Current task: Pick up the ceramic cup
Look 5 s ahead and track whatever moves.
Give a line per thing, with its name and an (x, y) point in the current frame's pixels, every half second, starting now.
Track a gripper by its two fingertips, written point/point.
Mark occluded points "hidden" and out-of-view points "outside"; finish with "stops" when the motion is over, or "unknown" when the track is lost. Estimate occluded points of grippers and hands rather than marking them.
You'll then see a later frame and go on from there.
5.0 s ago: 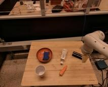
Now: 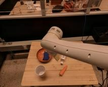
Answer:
white ceramic cup: (40, 71) (41, 71) (41, 71) (42, 71) (42, 71) (43, 70) (43, 70) (43, 70) (44, 70) stops
robot gripper: (58, 61)/(48, 55) (57, 62)/(48, 56) (56, 63)/(47, 58) (55, 64)/(47, 59) (54, 64)/(46, 60) (53, 65)/(46, 61) (52, 66)/(45, 63) (51, 67)/(45, 64) (49, 68)/(44, 65) (48, 69)/(44, 66) (47, 70)/(44, 68)

